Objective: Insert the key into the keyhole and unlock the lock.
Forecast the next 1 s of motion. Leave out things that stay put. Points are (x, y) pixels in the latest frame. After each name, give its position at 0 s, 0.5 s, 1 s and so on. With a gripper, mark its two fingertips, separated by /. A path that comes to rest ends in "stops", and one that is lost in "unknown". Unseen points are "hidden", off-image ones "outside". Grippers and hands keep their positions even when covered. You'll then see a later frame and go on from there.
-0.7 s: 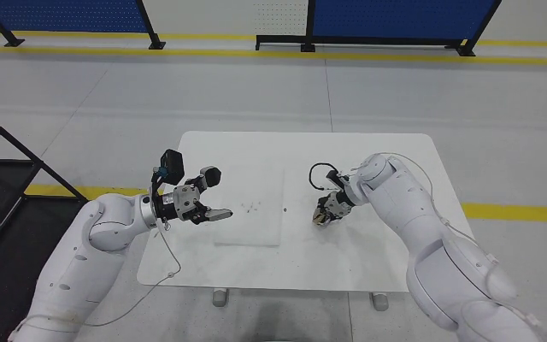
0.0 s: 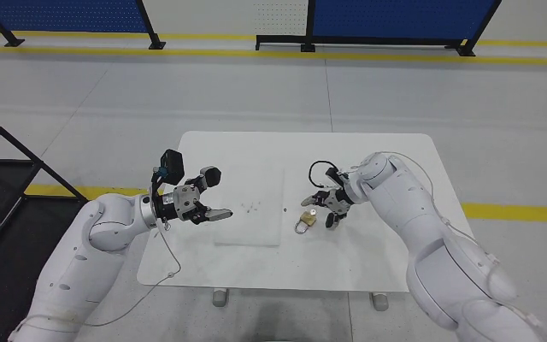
robot's right gripper: (300, 201)/(329, 225) (299, 178)/(328, 202) (291, 166)/(320, 187)

